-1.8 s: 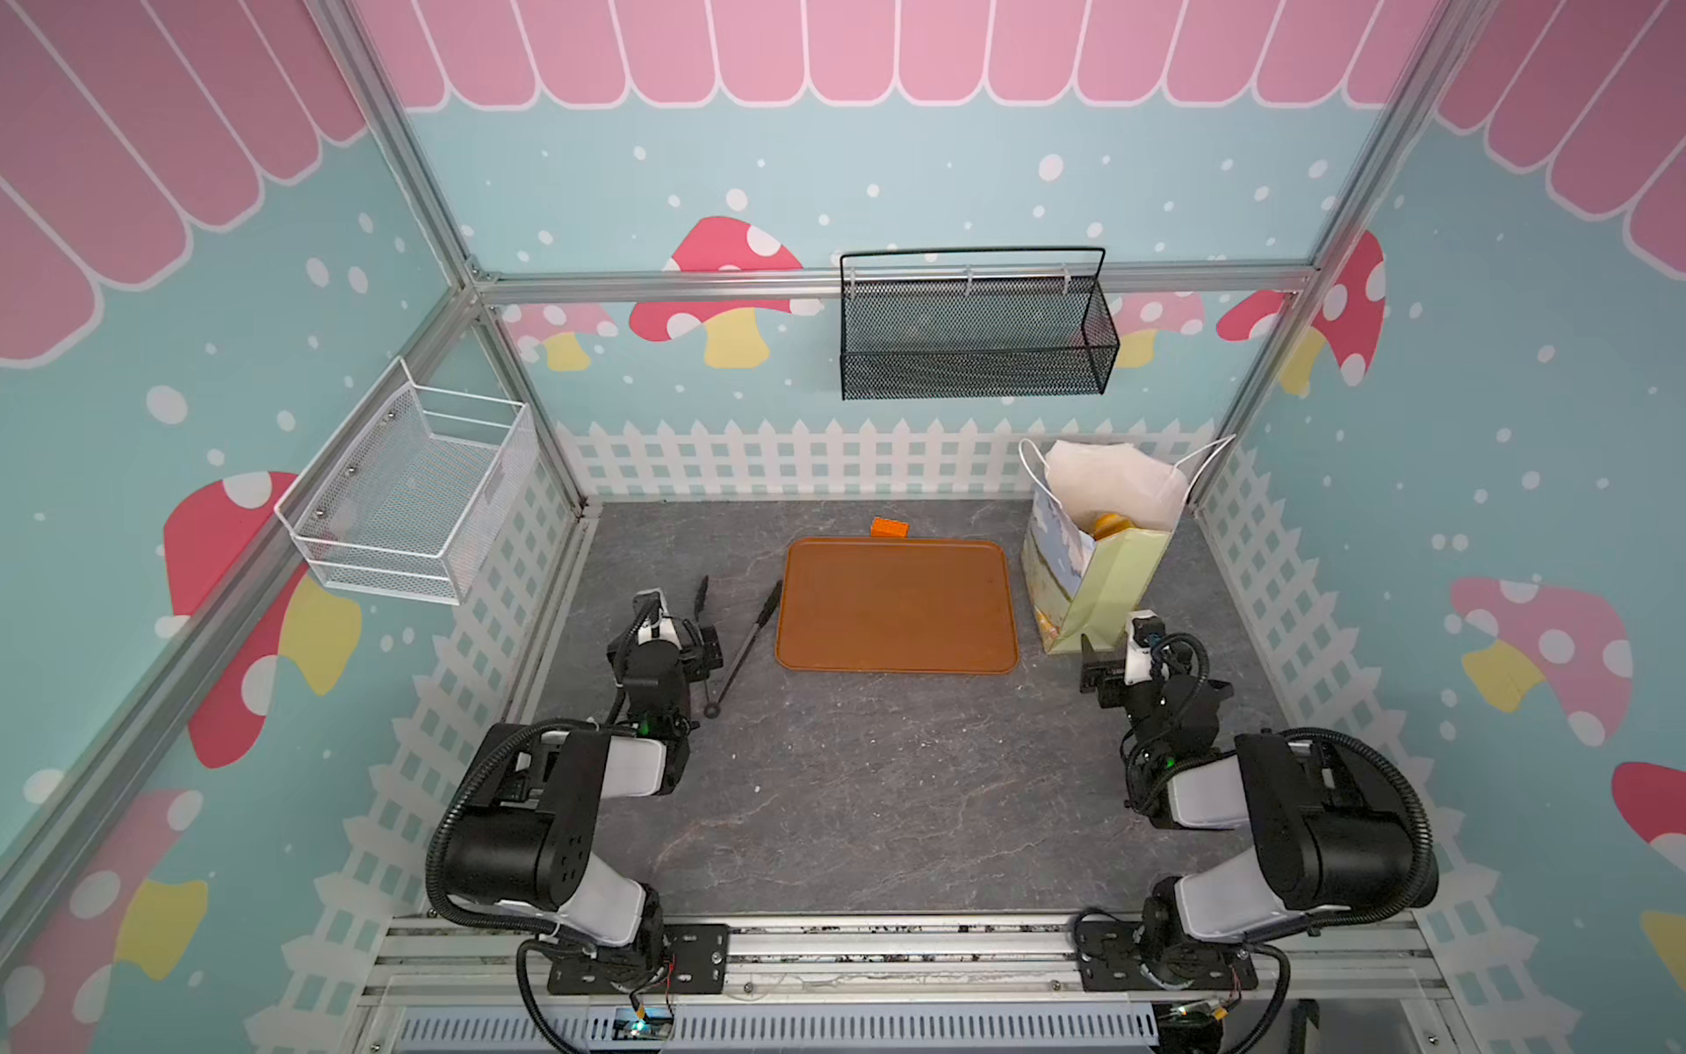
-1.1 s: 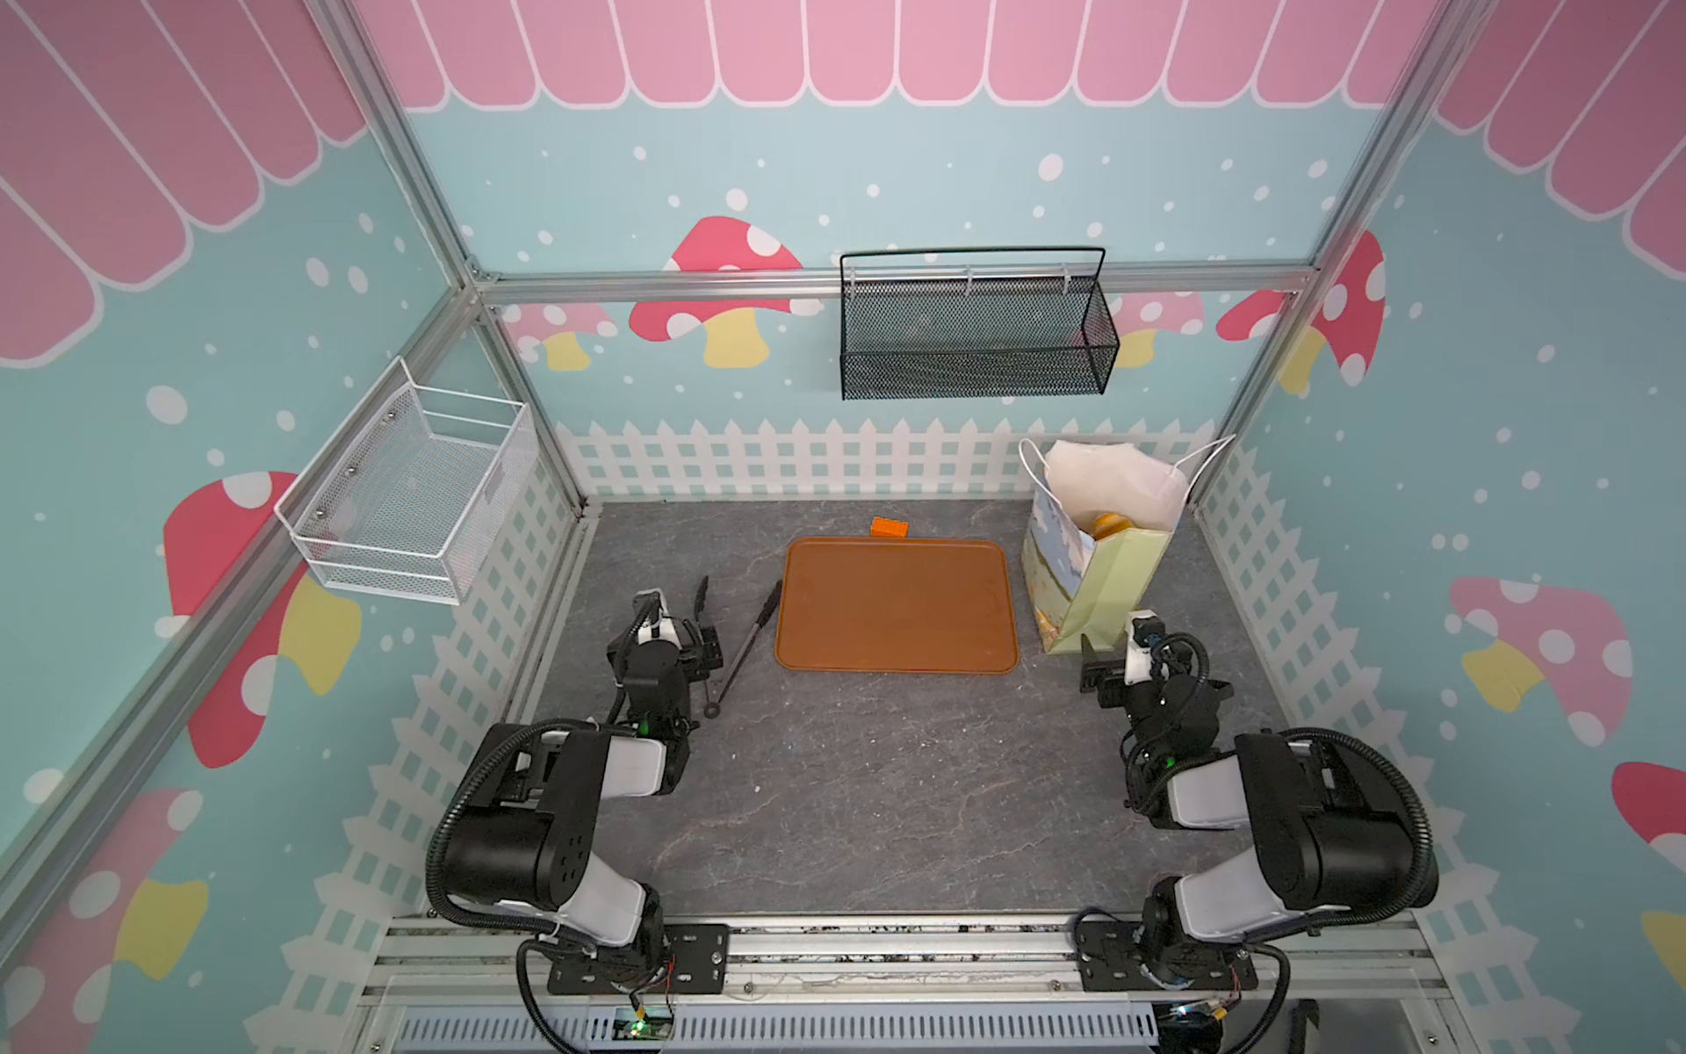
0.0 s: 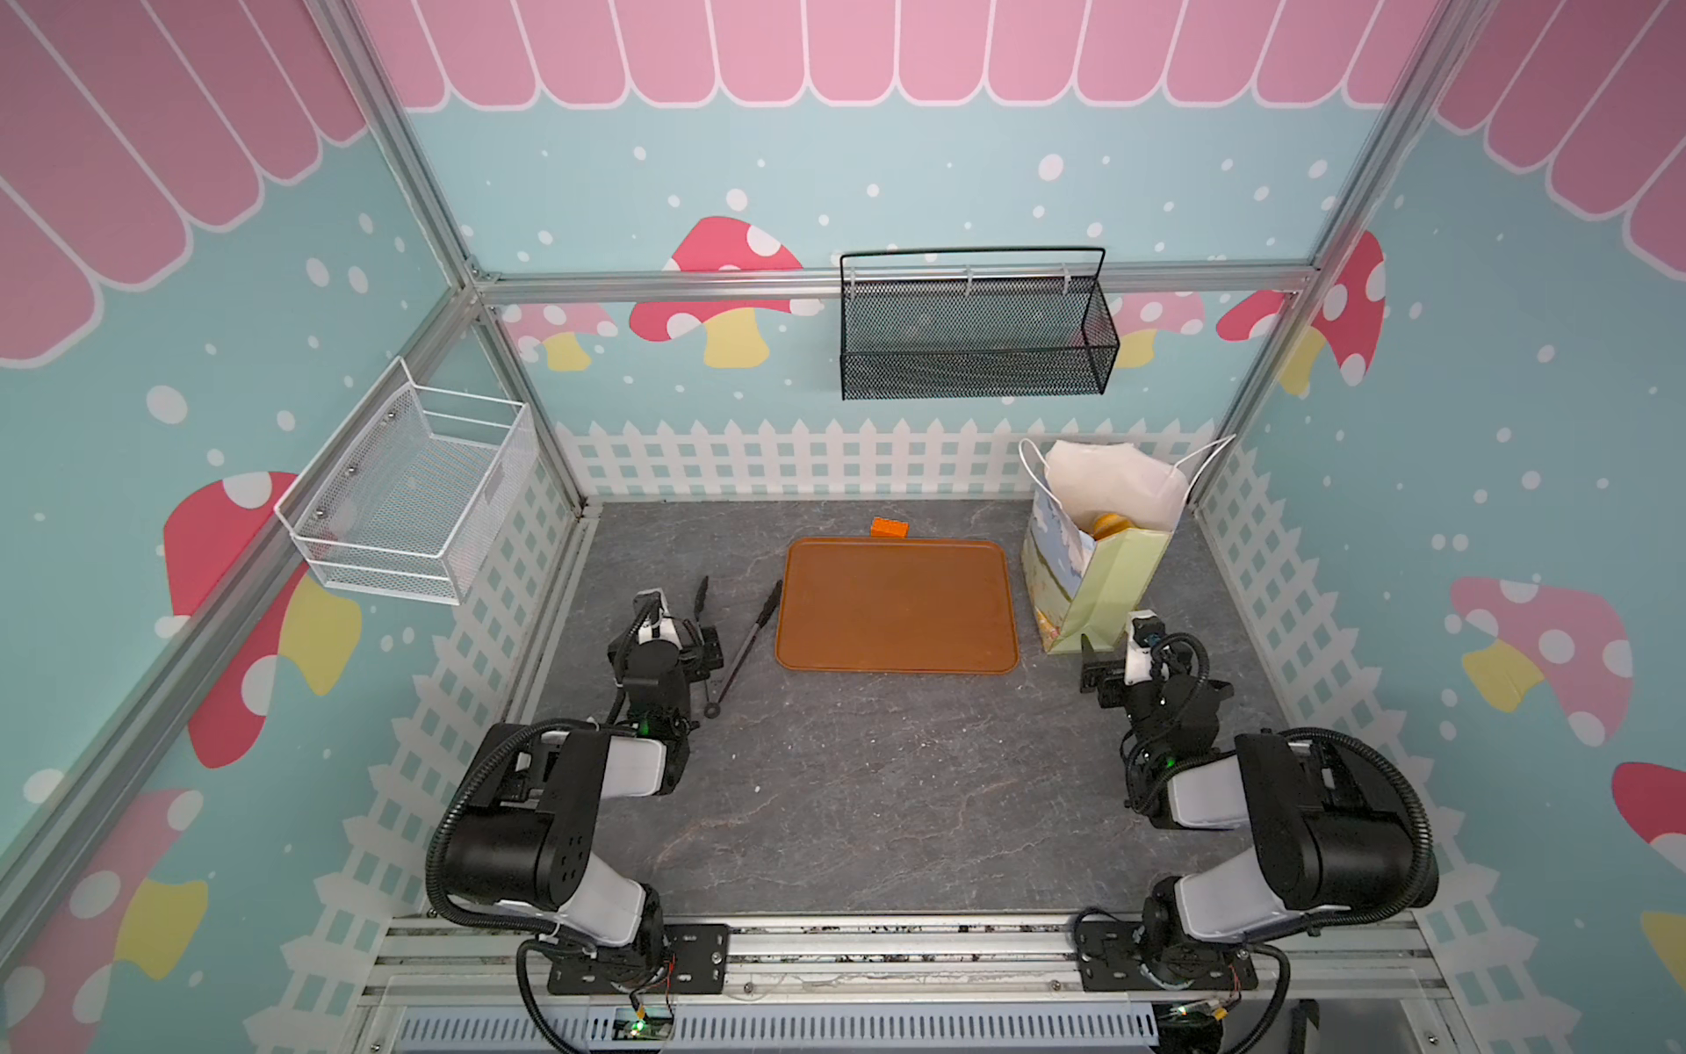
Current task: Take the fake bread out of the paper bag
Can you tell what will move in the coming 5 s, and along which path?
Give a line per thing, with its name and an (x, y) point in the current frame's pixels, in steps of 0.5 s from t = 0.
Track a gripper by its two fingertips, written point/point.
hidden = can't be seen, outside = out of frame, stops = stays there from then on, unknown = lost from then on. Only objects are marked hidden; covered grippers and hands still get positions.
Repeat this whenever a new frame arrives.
black-tipped metal tongs: (730, 638) (730, 638) (730, 638) (730, 638) (730, 639) (730, 640) (757, 590) (821, 573) (834, 576) stops
robot's left gripper: (637, 628)/(701, 617) (621, 599)/(689, 586) (649, 628)/(712, 613) (695, 670)/(754, 661) (718, 662)/(748, 658) (723, 668)/(730, 667) (742, 624)/(750, 624) (814, 615)/(822, 618) (822, 620)/(829, 624) stops
robot's right gripper: (1087, 636)/(1153, 630) (1100, 599)/(1169, 595) (1092, 569)/(1146, 566) (1055, 597)/(1107, 592) (1060, 584)/(1113, 579) (1052, 581)/(1102, 577) (1105, 504)/(1169, 504) (1202, 481)/(1264, 497) (1177, 482)/(1227, 497) (1162, 499)/(1204, 510) (1184, 502)/(1186, 502)

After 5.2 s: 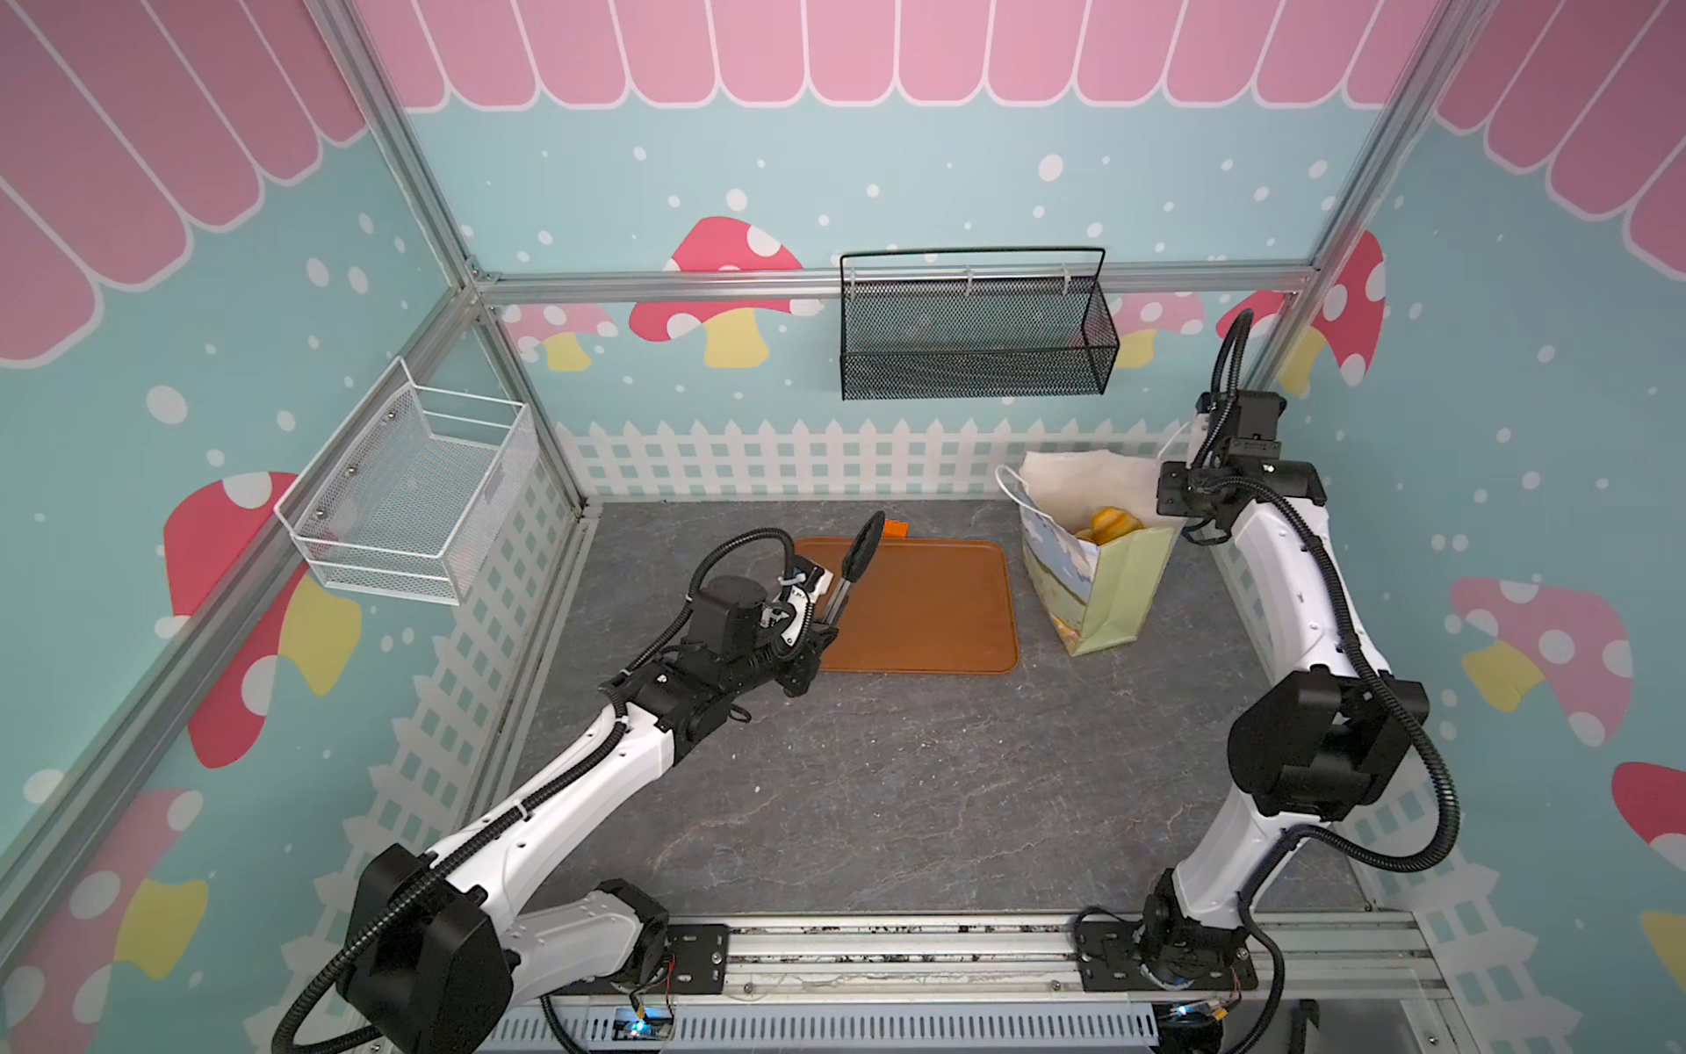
black-tipped metal tongs: (846, 582) (861, 601) (931, 643) (981, 654) (995, 657) (1002, 656) (992, 643) (991, 621) (1003, 611) (1013, 610) (1021, 611)
pastel paper bag: (1099, 548) (1120, 569) (1081, 612) (1083, 626) (1085, 633) (1082, 635) (1078, 633) stops
small striped yellow bread roll: (1104, 527) (1091, 567) (1061, 602) stops
ring-shaped bread: (1122, 530) (1112, 574) (1086, 624) (1079, 636) (1074, 641) stops
small ridged croissant: hidden hidden (1102, 573) (1091, 591) (1082, 596) (1080, 598) (1078, 598) (1078, 596) hidden hidden hidden
robot's left gripper: (825, 627)/(832, 632) (841, 647)/(848, 652) (899, 681)/(904, 688) (949, 675)/(954, 682) (960, 676)/(970, 688) (970, 661)/(987, 681) (963, 652)/(978, 669) (959, 625)/(979, 644) (971, 615)/(991, 639) stops
robot's right gripper: (1189, 490)/(1191, 490) (1159, 508)/(1160, 507) (1123, 569)/(1125, 568) (1103, 591)/(1104, 591) (1098, 594)/(1099, 593) (1095, 595)/(1097, 595) (1094, 596)/(1095, 596) stops

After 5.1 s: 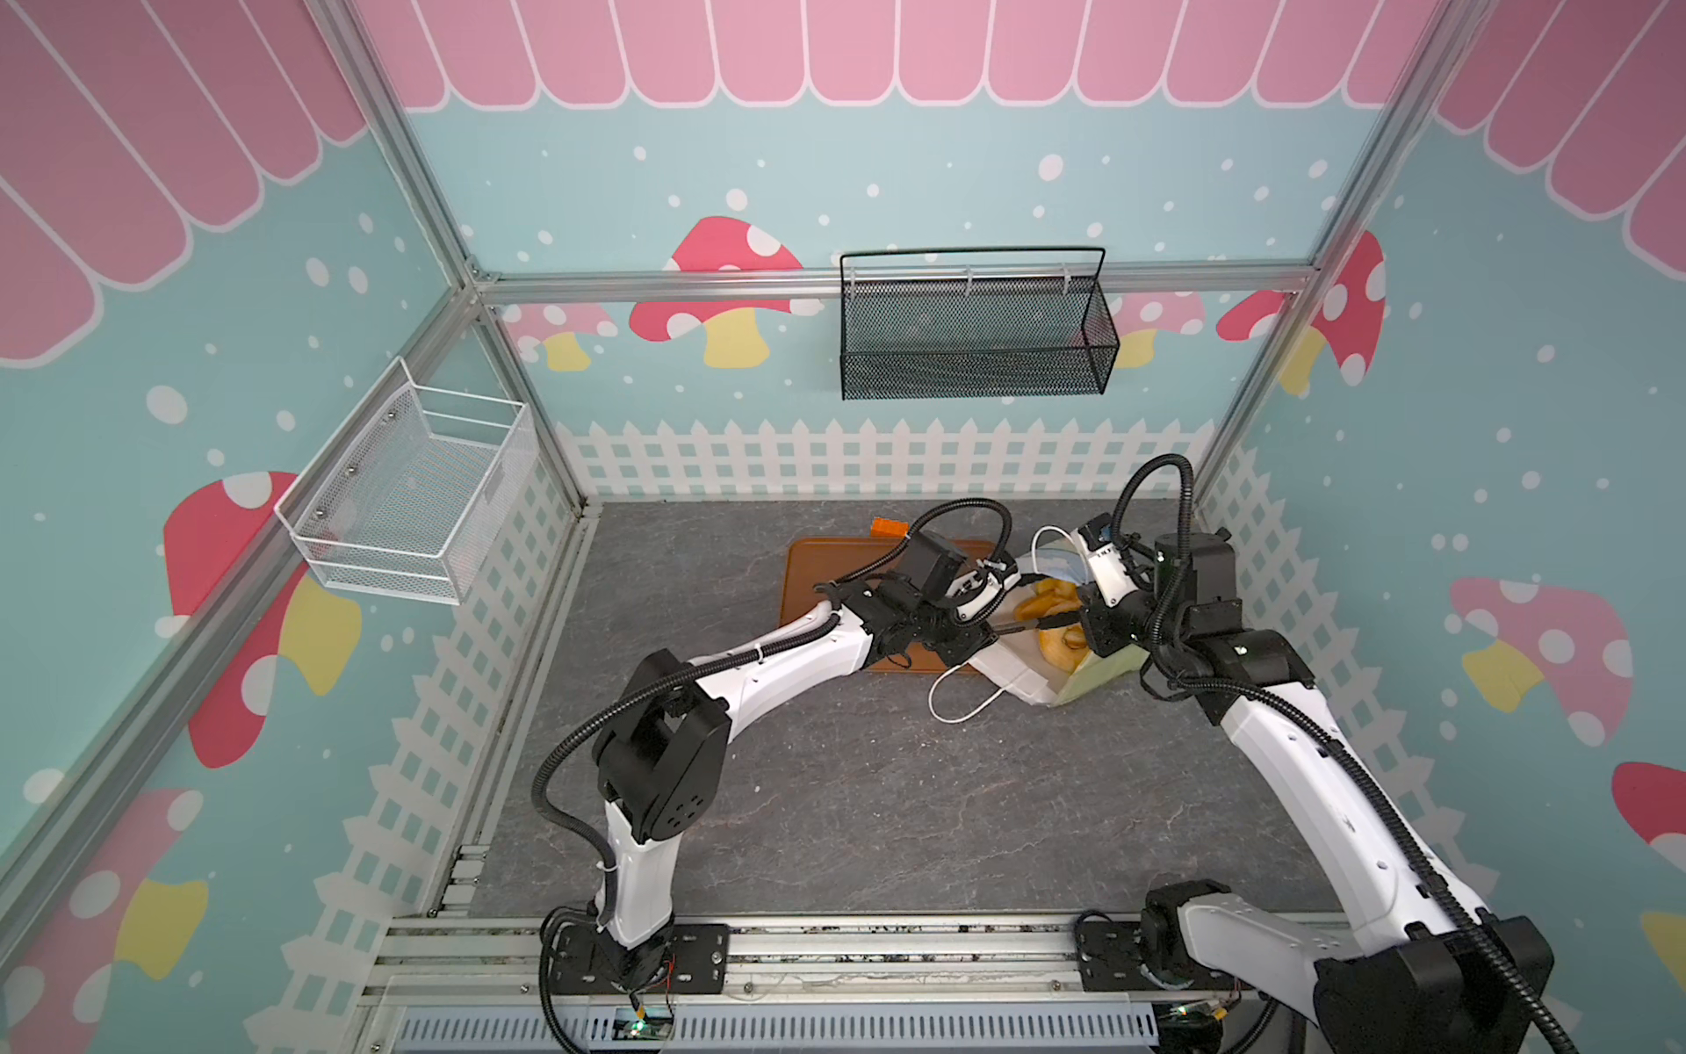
black-tipped metal tongs: (1022, 611) (1015, 617) (992, 624) (946, 628) (882, 614) (819, 602) (800, 614) (793, 605) stops
small striped yellow bread roll: (1051, 601) (1056, 597) (1059, 589) (1026, 574) (950, 544) (865, 537) (837, 564) (831, 553) (823, 551) (822, 553) (810, 558)
robot's left gripper: (975, 611)/(995, 637) (977, 627)/(988, 643) (956, 636)/(966, 650) (908, 660)/(919, 674) (857, 636)/(870, 646) (800, 620)/(811, 617) (802, 631)/(811, 624) (792, 616)/(799, 609) (784, 619)/(793, 610) (777, 634)/(792, 618) (770, 630)/(787, 613)
robot's right gripper: (1081, 591)/(1082, 590) (1081, 591)/(1082, 590) (1096, 584)/(1098, 583) (1108, 578)/(1110, 577) (1114, 573)/(1115, 572) (1103, 586)/(1104, 585) stops

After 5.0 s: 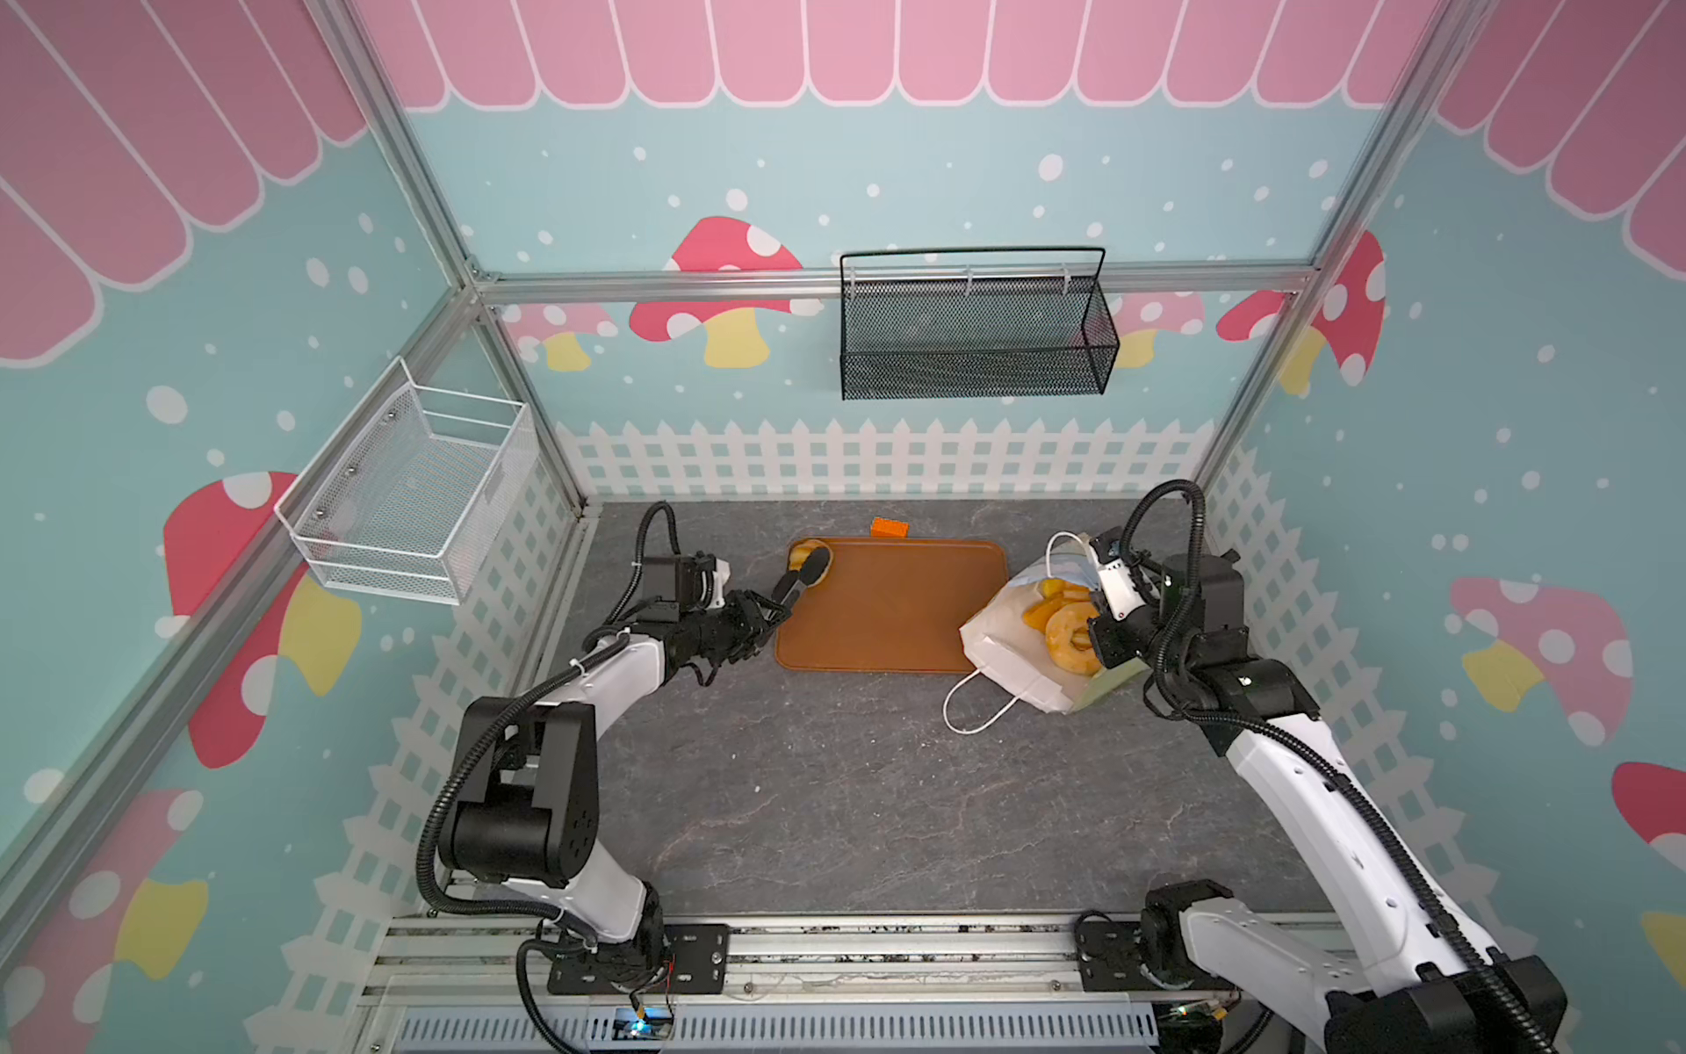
black-tipped metal tongs: (780, 603) (828, 600) (909, 632) (986, 669) (999, 665) (991, 662) (958, 643) (912, 617) (865, 589) (839, 570) (860, 580)
ring-shaped bread: (1072, 638) (1072, 638) (1071, 640) (1070, 645) (1072, 648) (1061, 636) (1027, 605) hidden hidden hidden hidden
robot's left gripper: (770, 631)/(787, 614) (769, 630)/(789, 617) (901, 654)/(924, 668) (951, 687)/(975, 704) (966, 678)/(992, 692) (973, 682)/(986, 688) (925, 663)/(937, 671) (878, 657)/(890, 665) (812, 580)/(827, 585) (823, 584)/(836, 592) (826, 577)/(834, 588)
robot's right gripper: (1094, 595)/(1096, 594) (1096, 595)/(1097, 595) (1096, 596)/(1097, 595) (1097, 599)/(1098, 598) (1094, 603)/(1095, 602) (1095, 601)/(1096, 601) (1108, 596)/(1109, 595) (1114, 583)/(1116, 583) (1119, 583)/(1120, 582) (1127, 589)/(1129, 589) (1136, 595)/(1137, 594)

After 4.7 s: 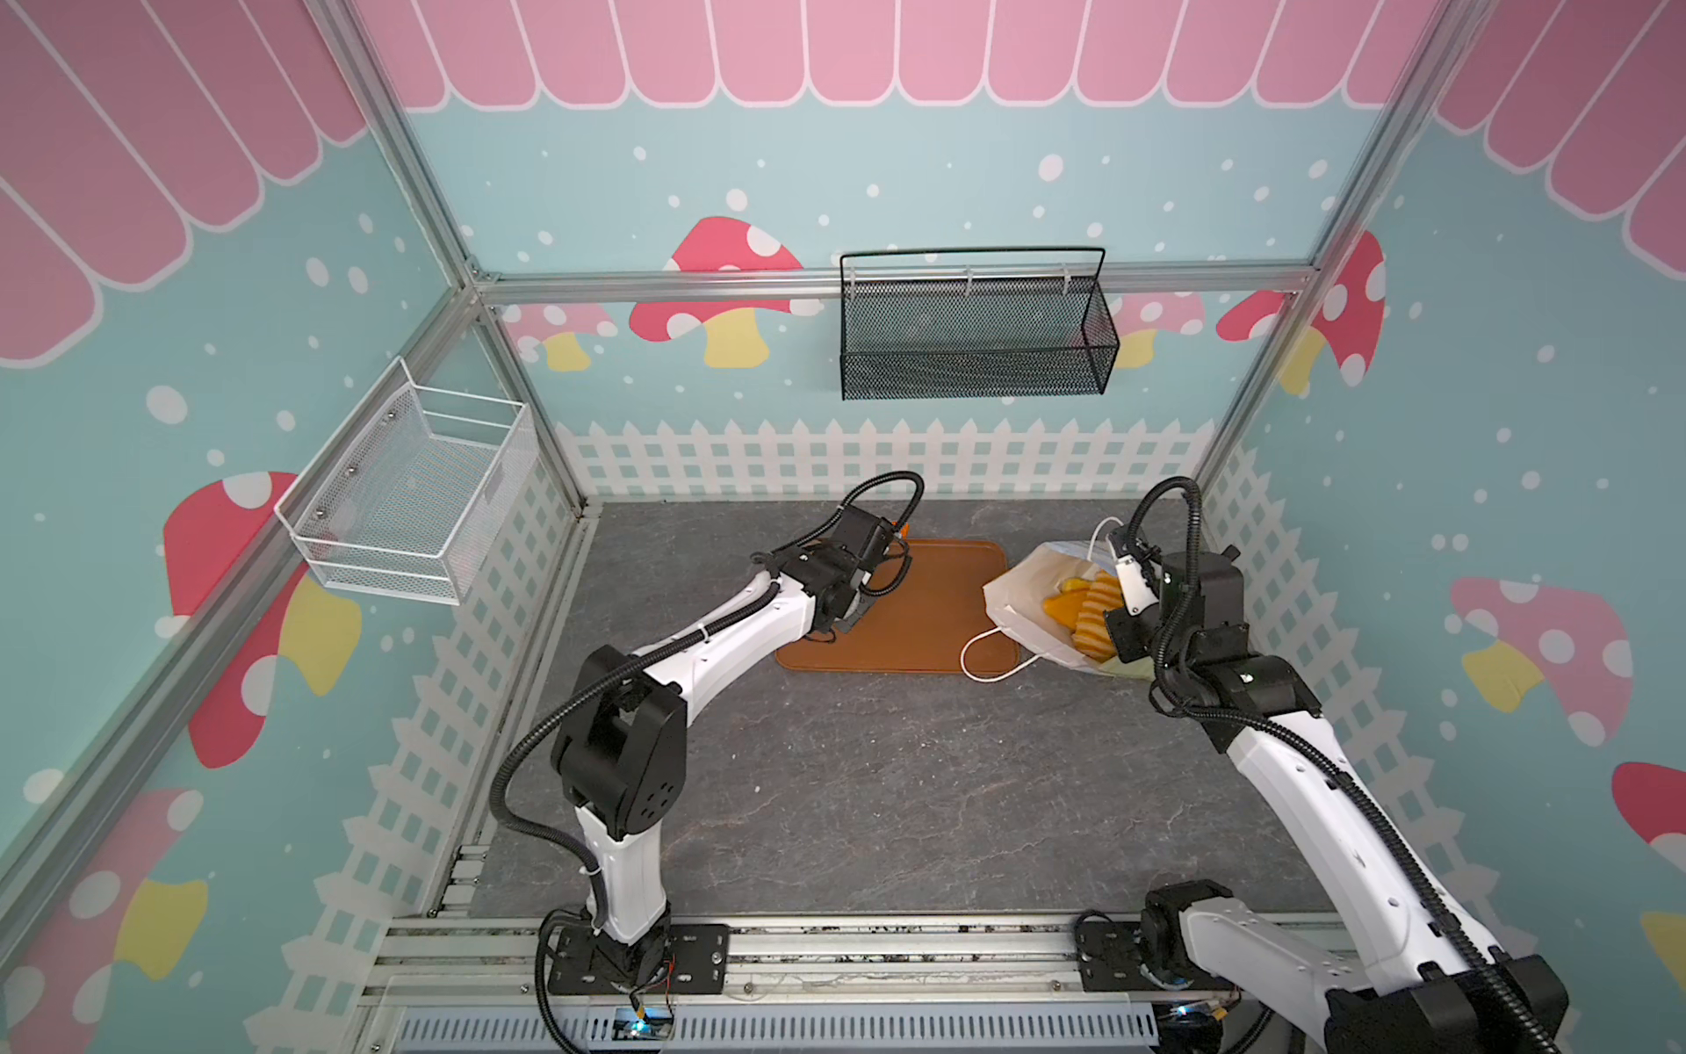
black-tipped metal tongs: (853, 572) (865, 585) (869, 601) (869, 607) (861, 600) (860, 587) (864, 580) (908, 608) (978, 676) (1013, 681) (1028, 663)
pastel paper bag: (1083, 611) (1087, 614) (1088, 623) (1090, 628) (1091, 632) (1091, 632) (1083, 638) (1074, 643) (1065, 647) stops
long ridged bread loaf: (1099, 619) (1103, 621) (1106, 629) (1108, 632) (1111, 634) (1112, 635) (1106, 638) (1098, 640) (1087, 642) stops
flat orange oval bread: (1075, 611) (1081, 614) (1085, 618) (1089, 623) (1092, 626) (1092, 627) (1088, 630) (1077, 633) (1063, 634) stops
robot's left gripper: (826, 581)/(837, 591) (829, 576)/(837, 587) (840, 591)/(845, 604) (844, 613)/(850, 627) (831, 615)/(844, 639) (834, 617)/(851, 639) (836, 600)/(855, 619) (871, 629)/(888, 649) (941, 700)/(954, 724) (974, 692)/(993, 717) (990, 678)/(1018, 696)
robot's right gripper: (1132, 592)/(1134, 591) (1136, 596)/(1138, 595) (1139, 597)/(1140, 596) (1141, 604)/(1142, 604) (1139, 605)/(1140, 604) (1136, 605)/(1138, 605) (1123, 606)/(1125, 606) (1112, 611)/(1114, 610) (1105, 616)/(1107, 615) stops

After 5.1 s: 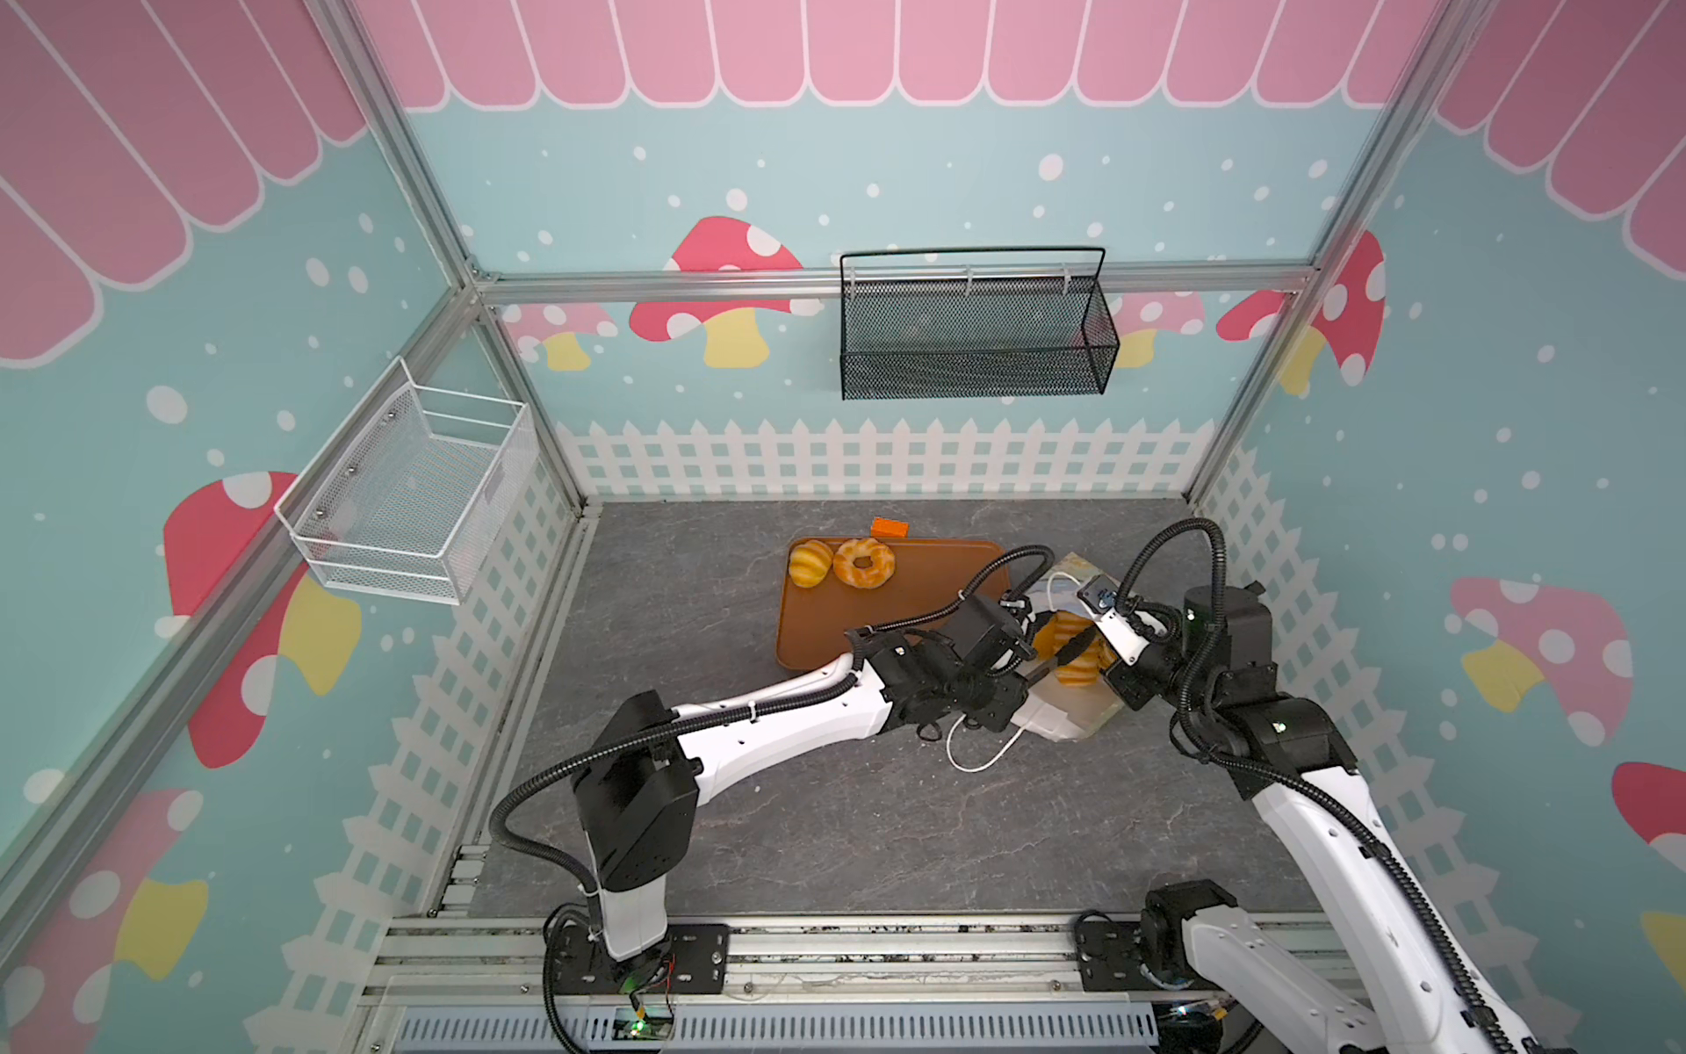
black-tipped metal tongs: (1030, 661) (1030, 651) (1043, 648) (1045, 650) (1036, 643) (1024, 641) (994, 598) (914, 557) (850, 560) (813, 580) (777, 599)
long ridged bread loaf: (1075, 646) (1075, 648) (1075, 656) (1077, 653) (1071, 649) (1064, 633) (1035, 586) (952, 540) (887, 546) (852, 578) (816, 610)
robot's left gripper: (994, 679)/(1023, 696) (1002, 673)/(1031, 686) (1017, 661)/(1046, 673) (1031, 667)/(1049, 675) (1021, 657)/(1038, 665) (1003, 660)/(1019, 668) (968, 639)/(983, 648) (905, 601)/(922, 608) (791, 609)/(805, 606) (778, 640)/(791, 640) (758, 629)/(771, 630)

